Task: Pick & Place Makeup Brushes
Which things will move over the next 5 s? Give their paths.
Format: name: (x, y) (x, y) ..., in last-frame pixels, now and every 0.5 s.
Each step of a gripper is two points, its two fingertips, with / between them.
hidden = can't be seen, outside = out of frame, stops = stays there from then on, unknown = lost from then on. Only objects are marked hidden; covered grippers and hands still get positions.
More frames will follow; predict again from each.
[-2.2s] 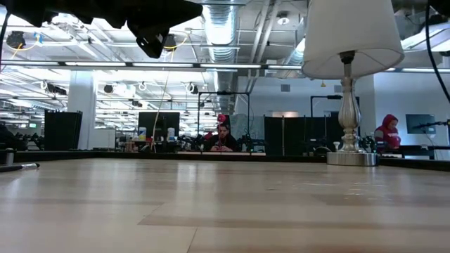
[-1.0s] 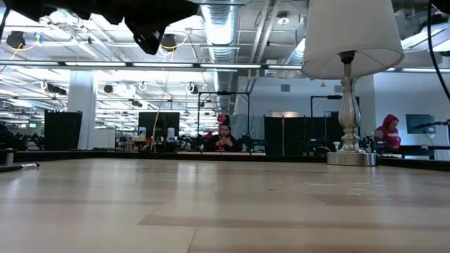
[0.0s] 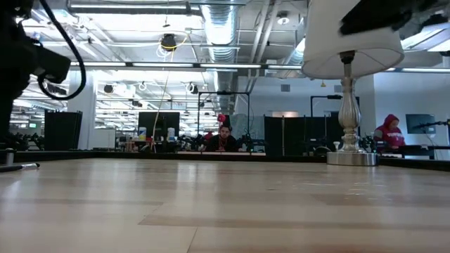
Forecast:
black makeup brush: (11, 168) (11, 168) (17, 169) (21, 169) (22, 169) (24, 168) (30, 163) (72, 120) (157, 30) (189, 26) (198, 29)
robot's left gripper: (1, 141)/(2, 140) (11, 150)/(21, 150) (7, 168)/(15, 169) (19, 161)/(27, 159) (26, 163)/(33, 161) (23, 176)/(30, 176) (26, 174)/(27, 174) (92, 127)/(92, 126) outside outside outside
robot's right gripper: (341, 24)/(339, 32) (300, 89)/(302, 89) (299, 82)/(301, 82) (299, 82)/(301, 82) (299, 82)/(301, 82) (299, 82)/(301, 82) (299, 82)/(301, 82) (257, 88)/(260, 88) (198, 24)/(199, 36) outside/(193, 19) (192, 2)/(193, 13)

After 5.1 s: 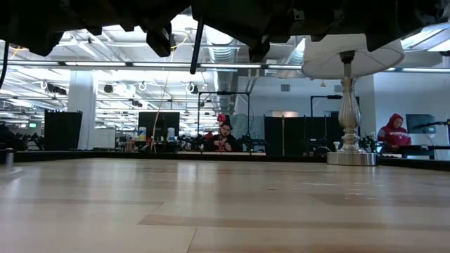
black makeup brush: (200, 30) (220, 32) (284, 15) (333, 26) (388, 26) (436, 17) hidden hidden hidden hidden hidden
robot's left gripper: outside outside outside outside outside outside outside (206, 2)/outside (206, 4)/outside (206, 8)/outside (205, 17)/outside
robot's right gripper: (192, 8)/(193, 14) (202, 31)/(203, 32) outside (310, 10)/(309, 13) (366, 15)/(364, 17) (442, 14)/(440, 17) outside outside outside outside outside

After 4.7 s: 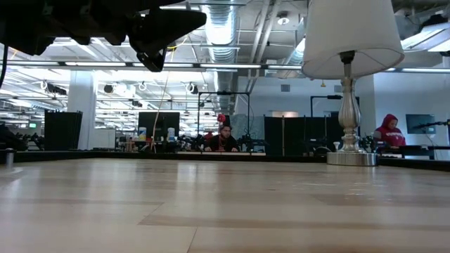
robot's left gripper: (205, 17)/outside (207, 19)/outside (209, 22)/(201, 0) (222, 34)/(221, 18) (174, 20)/(166, 5) (135, 47)/(125, 36) (127, 38)/(114, 26) (120, 37)/(107, 25) (108, 23)/(93, 10) (104, 22)/(88, 8) (111, 32)/(99, 20)
robot's right gripper: outside outside outside (295, 23)/(292, 27) (301, 83)/(300, 84) (297, 61)/(294, 62) (329, 96)/(328, 95) (367, 59)/(365, 61) (388, 61)/(385, 64) (390, 57)/(388, 59) (352, 50)/(351, 53)

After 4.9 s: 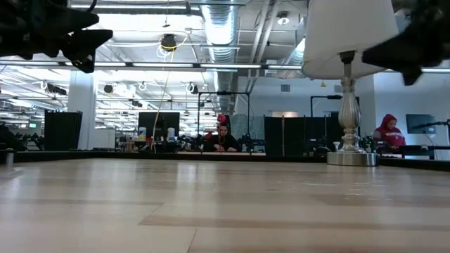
robot's left gripper: (111, 33)/(98, 20) (109, 21)/(97, 7) (106, 15)/outside (106, 21)/(93, 8) (95, 39)/(94, 38) (96, 45)/(96, 45) (104, 44)/(104, 44) (110, 50)/(109, 50) stops
robot's right gripper: (363, 55)/(362, 59) (339, 5)/(337, 10) (302, 41)/(302, 41) (322, 62)/(322, 62) (351, 59)/(351, 59) stops

